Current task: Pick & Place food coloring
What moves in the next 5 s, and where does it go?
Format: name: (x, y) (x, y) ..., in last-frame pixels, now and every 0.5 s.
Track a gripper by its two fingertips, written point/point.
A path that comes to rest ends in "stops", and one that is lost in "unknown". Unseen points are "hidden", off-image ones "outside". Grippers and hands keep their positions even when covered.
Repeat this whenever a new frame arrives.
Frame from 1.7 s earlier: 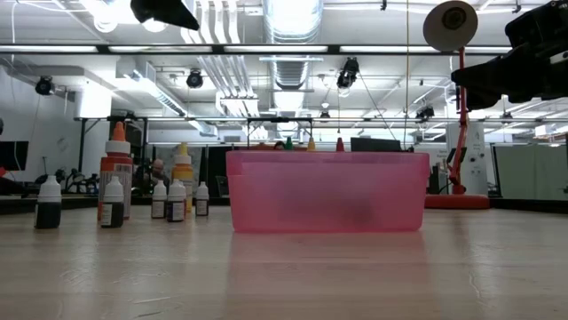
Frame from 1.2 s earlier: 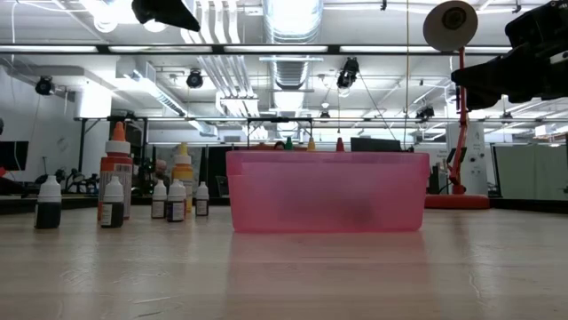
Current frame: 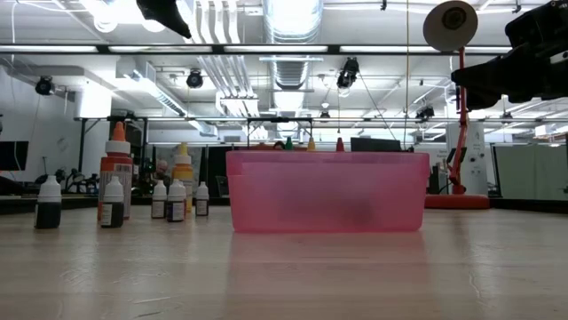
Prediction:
robot's left gripper: (189, 35)/(189, 35) (185, 56)/(185, 56) (179, 77)/(179, 77) (180, 80)/(180, 79) (180, 83)/(181, 75) (174, 102)/(174, 94) (182, 124)/(179, 117) (190, 137)/(185, 130) (189, 153)/(185, 149) (190, 158)/(186, 154) (183, 166)/(177, 163)

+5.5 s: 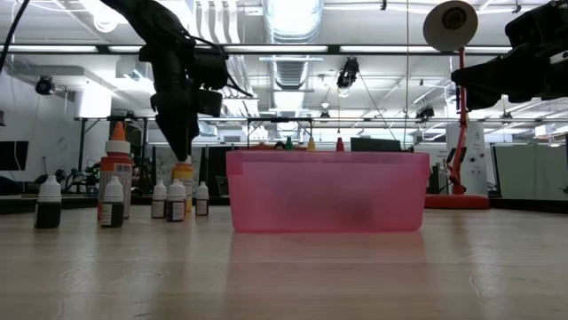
yellow food coloring bottle: (182, 179) (182, 179) (184, 178) (190, 169) (205, 148) (226, 125) (238, 112) (247, 112) (254, 123) (258, 140) (262, 150)
robot's left gripper: (190, 166)/(186, 163) (188, 166)/(186, 164) (188, 169)/(187, 168) (192, 161)/(191, 159) (209, 137)/(209, 136) (229, 113)/(228, 110) (239, 99)/(237, 95) (253, 96)/(251, 93) (260, 108)/(258, 105) (261, 130)/(259, 128) (269, 137)/(267, 135)

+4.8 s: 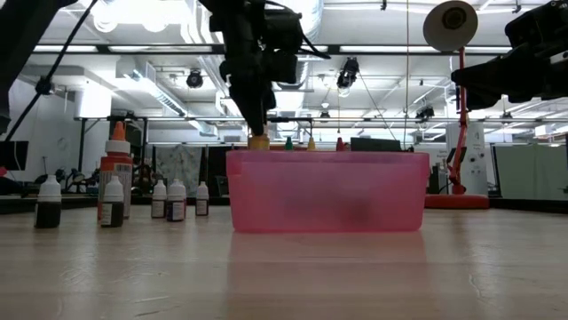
yellow food coloring bottle: (258, 150) (267, 150) (270, 155) (272, 158) (276, 158) (279, 160) (281, 163) (282, 166) (281, 170) (282, 174) (285, 175)
green food coloring bottle: (289, 176) (293, 176) (294, 176) (296, 176) (298, 176) (300, 176) (301, 176) stops
amber-capped food coloring bottle: (311, 176) (314, 176) (316, 176) (318, 176) (320, 176) (321, 176) (323, 176) stops
robot's left gripper: (264, 138)/(261, 136) (272, 136)/(270, 135) (275, 138)/(273, 137) (275, 144)/(274, 143) (281, 142)/(279, 141) (282, 142)/(280, 141) (278, 150)/(276, 150) (284, 150)/(283, 149) (283, 158)/(281, 158) stops

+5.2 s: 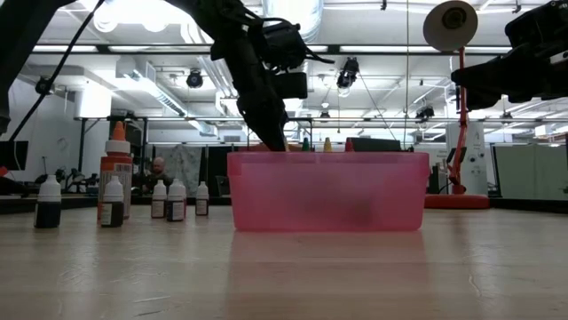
robot's left gripper: (287, 158)/(285, 158) (287, 157)/(285, 158) (289, 154)/(288, 154) (288, 154)/(286, 155) (283, 153)/(279, 154) (270, 130)/(264, 128) (247, 103)/(243, 97) (200, 98)/(193, 90) (152, 113)/(137, 101) (138, 103)/(110, 91) (145, 114)/(115, 104)

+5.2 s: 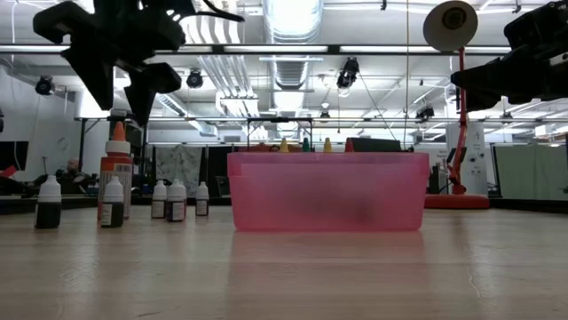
orange food coloring bottle: (116, 174) (116, 174) (116, 174) (116, 174) (117, 174) (125, 166) (138, 153) (177, 116) (220, 109) (249, 110) (258, 124)
robot's left gripper: (145, 123)/(114, 113) (139, 132)/(109, 123) (139, 147)/(110, 140) (139, 156)/(110, 151) (136, 155)/(115, 152) (133, 154)/(123, 152) (152, 132)/(143, 130) (187, 100)/(180, 96) (229, 87)/(222, 85) (258, 93)/(254, 91) (264, 110)/(261, 107)

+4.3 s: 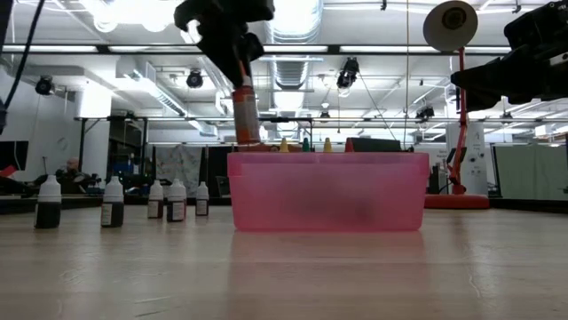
orange food coloring bottle: (245, 105) (254, 119) (259, 129) (263, 132) (269, 132) (268, 147) (267, 159) (266, 168) (266, 174) stops
robot's left gripper: (251, 89)/(245, 87) (263, 102)/(260, 99) (264, 116)/(262, 114) (270, 114)/(270, 111) (271, 118)/(272, 114) (267, 133)/(268, 130) (268, 145)/(270, 143) (267, 152)/(269, 150) (269, 153)/(270, 151) (268, 153)/(270, 151) (272, 144)/(274, 141)

